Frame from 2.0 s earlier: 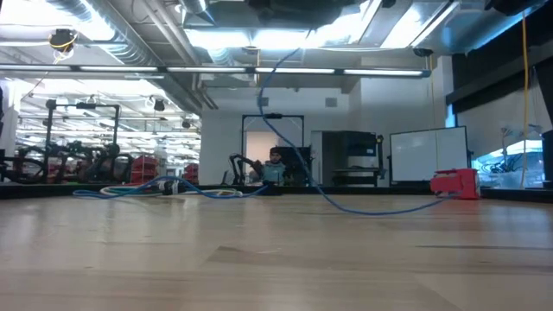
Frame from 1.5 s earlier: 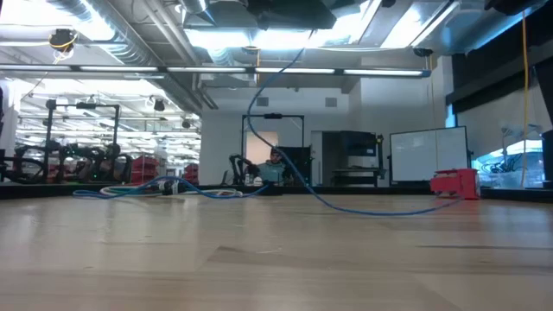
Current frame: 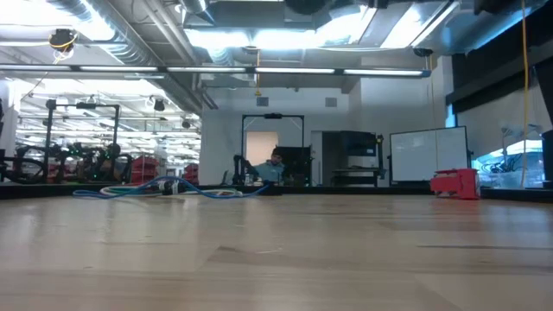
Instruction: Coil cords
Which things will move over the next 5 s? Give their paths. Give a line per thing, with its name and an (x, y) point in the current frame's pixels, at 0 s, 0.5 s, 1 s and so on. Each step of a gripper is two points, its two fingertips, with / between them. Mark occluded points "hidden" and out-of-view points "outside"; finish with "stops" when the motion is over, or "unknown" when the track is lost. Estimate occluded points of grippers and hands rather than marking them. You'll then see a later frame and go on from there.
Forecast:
black spool: (306, 2) (286, 9) hidden hidden hidden hidden hidden hidden (321, 3) stops
blue cord: hidden (318, 161) (325, 162) (330, 126) (330, 120) (324, 115) (315, 118) (345, 122) (386, 125) (396, 127) (398, 127)
robot's left gripper: outside outside outside outside outside outside (330, 11)/(333, 10) (273, 27)/(274, 24) outside outside outside
robot's right gripper: outside (300, 4)/(300, 4) outside outside outside outside outside outside outside outside outside

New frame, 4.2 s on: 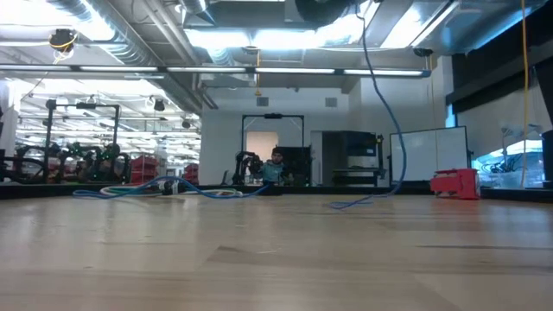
black spool: (321, 3) (318, 3) (324, 6) (321, 9) (323, 11) (322, 48) (302, 83) (275, 112) (274, 128) (283, 95) (284, 75)
blue cord: (396, 126) (396, 128) (400, 127) (403, 128) (406, 129) (420, 130) (380, 164) (344, 180) (361, 185) (396, 161) (398, 153)
robot's left gripper: outside outside outside outside outside (309, 37)/(309, 37) (290, 73)/(290, 73) (264, 107)/(264, 107) (261, 130)/(261, 130) (272, 75)/(272, 75) (271, 64)/(271, 64)
robot's right gripper: outside outside outside outside (399, 1)/(389, 9) (365, 17)/(365, 18) (335, 37)/(335, 37) (316, 92)/(319, 91) (317, 97)/(318, 99) (341, 45)/(340, 52) (329, 30)/(328, 38)

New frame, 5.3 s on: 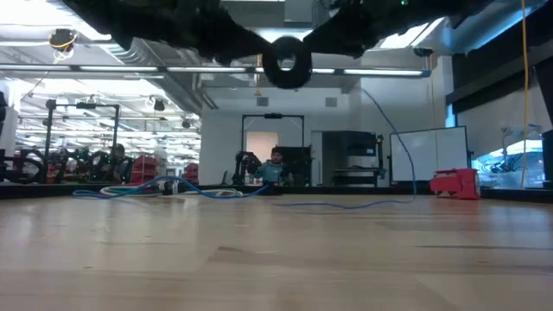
black spool: (287, 63) (284, 33) (281, 31) (283, 37) (300, 10) (308, 16) (304, 22) (299, 29) (297, 29) stops
blue cord: (399, 147) (422, 130) (302, 188) (298, 188) (302, 166) (307, 164) (303, 161) (299, 158) (294, 159) (290, 162) (285, 164)
robot's left gripper: (273, 49)/(273, 49) (269, 19)/(269, 19) (270, 12)/(270, 12) (269, 18)/(268, 16) (251, 64)/(250, 57) (270, 62)/(271, 60) (272, 63)/(274, 60) (295, 87)/(297, 82) (294, 113)/(296, 110) (296, 112)/(299, 110) (281, 122)/(282, 122)
robot's right gripper: (306, 37)/(306, 44) (305, 26)/(304, 35) (299, 24)/(298, 30) (299, 37)/(299, 37) (316, 9)/(317, 9) (323, 14)/(323, 14) (314, 34)/(315, 34) (313, 33)/(313, 34) (312, 31)/(312, 31) stops

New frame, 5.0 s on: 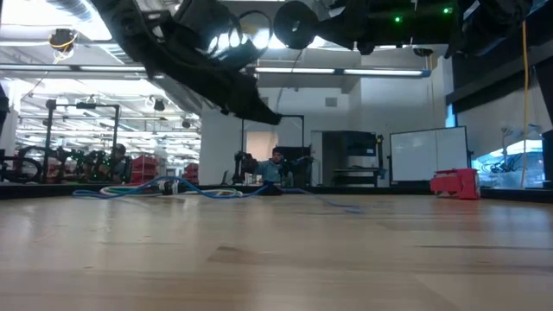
black spool: (296, 25) (293, 41) (296, 53) (294, 46) (292, 39) (290, 33) (288, 27) (286, 24) (284, 27) stops
blue cord: (285, 164) (229, 128) (230, 95) (288, 117) (335, 132) (332, 122) (330, 112) (329, 105) stops
robot's left gripper: (281, 122)/(282, 122) (230, 65)/(230, 65) (250, 6)/(250, 6) outside (322, 23)/(322, 22) (313, 46)/(316, 42) (305, 50)/(307, 45) (325, 86)/(328, 81) (328, 98)/(331, 95) (320, 104)/(322, 100) (326, 98)/(329, 94)
robot's right gripper: (311, 27)/(311, 27) (308, 40)/(308, 40) (311, 54)/(311, 54) (309, 53)/(309, 53) (305, 42)/(306, 43) (301, 24)/(301, 24) (301, 23)/(301, 23) (300, 32)/(301, 33) stops

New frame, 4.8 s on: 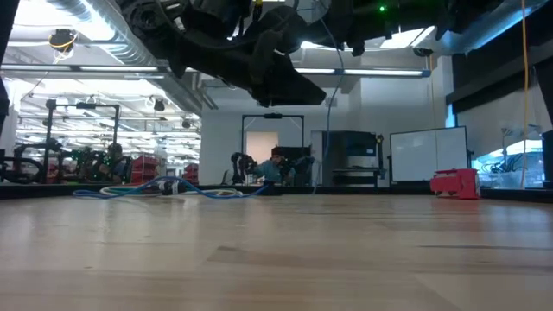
black spool: (283, 29) (283, 29) (283, 26) (284, 14) (297, 16) (305, 41) (294, 68) (282, 60) (282, 34) (283, 17) (285, 20)
blue cord: (330, 105) (334, 105) (326, 106) (321, 112) (275, 106) (240, 84) (259, 65) (290, 64) (291, 82) (290, 91) (292, 90)
robot's left gripper: (322, 101)/(324, 98) (331, 100)/(334, 97) (332, 100)/(333, 97) (325, 114)/(325, 113) (276, 122)/(276, 122) (244, 75)/(244, 75) (264, 16)/(264, 16) (303, 39)/(303, 39) (293, 86)/(293, 86) (292, 86)/(292, 86) (298, 72)/(299, 71)
robot's right gripper: (300, 34)/(300, 35) (300, 34)/(300, 35) (300, 34)/(300, 35) (299, 19)/(299, 20) (314, 8)/(314, 9) (322, 33)/(322, 34) (309, 71)/(309, 71) (292, 59)/(292, 59) (292, 26)/(292, 26) (300, 12)/(300, 13) (300, 25)/(300, 26)

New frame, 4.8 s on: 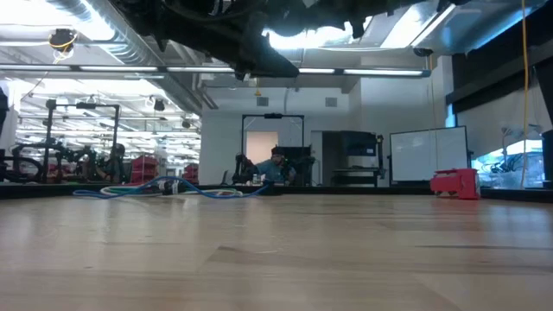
black spool: (285, 16) (284, 27) (285, 26) (286, 26) (288, 29) (295, 58) (274, 79) (272, 76) (273, 64) (276, 49) (277, 41)
blue cord: (288, 86) (299, 95) (297, 103) (293, 107) (278, 108) (235, 79) (257, 48) (299, 66) (300, 74) (292, 81) (288, 85)
robot's left gripper: (297, 75)/(298, 75) (293, 81)/(296, 79) (297, 101)/(300, 95) (302, 118)/(304, 115) (277, 135)/(277, 135) (230, 90)/(230, 90) (257, 26)/(257, 26) (301, 39)/(301, 39) (301, 68)/(301, 68) (294, 85)/(294, 85) (284, 96)/(284, 96)
robot's right gripper: (301, 15)/(301, 15) (300, 29)/(300, 29) (301, 27)/(301, 27) (301, 27)/(301, 27) (302, 27)/(303, 27) (310, 54)/(310, 54) (291, 78)/(291, 78) (286, 73)/(286, 73) (281, 45)/(281, 45) (286, 27)/(286, 27) (296, 38)/(296, 39)

